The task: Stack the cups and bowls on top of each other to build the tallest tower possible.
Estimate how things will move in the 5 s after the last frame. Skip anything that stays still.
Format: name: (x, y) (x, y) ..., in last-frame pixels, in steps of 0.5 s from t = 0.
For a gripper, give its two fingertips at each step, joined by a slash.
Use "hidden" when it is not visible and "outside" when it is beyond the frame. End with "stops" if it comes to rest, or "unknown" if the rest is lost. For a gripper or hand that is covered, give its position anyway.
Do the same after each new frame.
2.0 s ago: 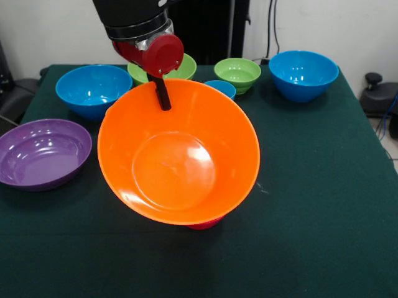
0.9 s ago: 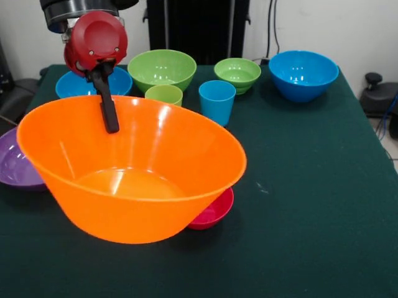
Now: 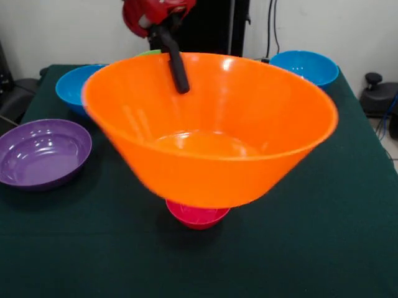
large orange bowl: (210, 126) (250, 122) (243, 122) (211, 123) (184, 99) (137, 25) hidden hidden hidden (201, 14) (190, 69)
gripper: (179, 91)/(179, 91) (233, 85)/(233, 85) (224, 85)/(224, 85) (192, 85)/(192, 85) (181, 74)/(181, 74) outside outside outside outside outside (166, 21)/(166, 21)

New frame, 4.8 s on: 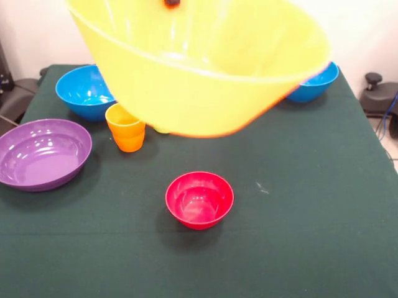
large orange bowl: (197, 53) (174, 108) (186, 147) (213, 150) (208, 159) (192, 162) (193, 167) (203, 173) (207, 177) (206, 176) (208, 169)
gripper: outside (166, 63)/(166, 63) (173, 102)/(173, 102) (200, 110)/(200, 110) (204, 119)/(204, 119) (191, 122)/(191, 122) (193, 127)/(193, 127) (200, 131)/(200, 131) (205, 136)/(205, 136) (203, 138)/(203, 138) (201, 134)/(201, 134)

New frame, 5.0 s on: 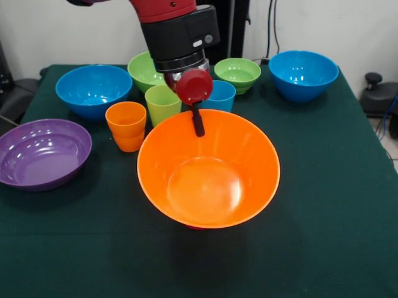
large orange bowl: (208, 169) (201, 169) (197, 170) (198, 171) (200, 172) (203, 173) (206, 171) (228, 168) (237, 169) (228, 174) (226, 175)
small red bowl: (200, 201) (198, 199) (198, 199) hidden hidden hidden (200, 200) (206, 200) (204, 205) (189, 216) (179, 221)
gripper: (199, 134)/(199, 134) (185, 139)/(185, 139) (180, 142)/(180, 142) (181, 143)/(181, 143) (184, 142)/(184, 142) (190, 143)/(190, 143) (191, 141)/(191, 141) (196, 139)/(193, 135) (194, 141)/(187, 134) (187, 137)/(181, 130) (189, 134)/(182, 127)

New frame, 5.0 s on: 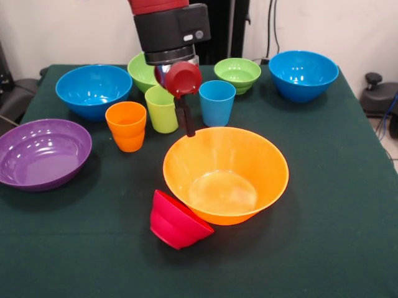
gripper: (188, 131)/(182, 125) (184, 93)/(179, 88) (166, 58)/(162, 54) (97, 25)/(97, 23) (29, 38)/(35, 35) (37, 66)/(41, 61) (55, 94)/(58, 87) (82, 107)/(82, 99) (109, 111)/(107, 103) (125, 119)/(123, 111) (137, 131)/(134, 122)

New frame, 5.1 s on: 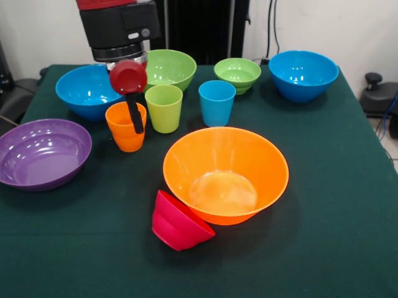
orange cup: (127, 126) (127, 126) (127, 126) (127, 126) (125, 125) (124, 140) (137, 141) (141, 137) stops
gripper: (137, 131)/(134, 123) (132, 128)/(129, 119) (88, 85)/(88, 76) (85, 87)/(84, 77) (122, 122)/(118, 111) (109, 150)/(106, 139) (114, 157)/(111, 145) (126, 144)/(123, 133) (116, 121)/(113, 111) (105, 108)/(104, 98) (122, 110)/(119, 101)

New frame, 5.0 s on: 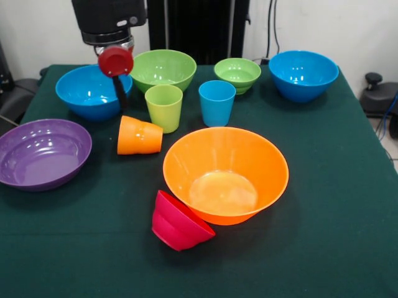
green cup: (164, 109) (164, 109) (164, 109) (164, 109) (164, 109) (163, 108) (159, 105) (156, 103) (147, 86) (136, 37) (146, 16)
gripper: (124, 108)/(121, 98) (140, 90)/(135, 81) (169, 90)/(161, 80) (187, 103)/(178, 93) (182, 111)/(175, 101) (175, 112)/(169, 101) (167, 108)/(166, 106) (162, 110)/(162, 110) (148, 88)/(148, 88) (139, 33)/(139, 33) (156, 19)/(156, 19)

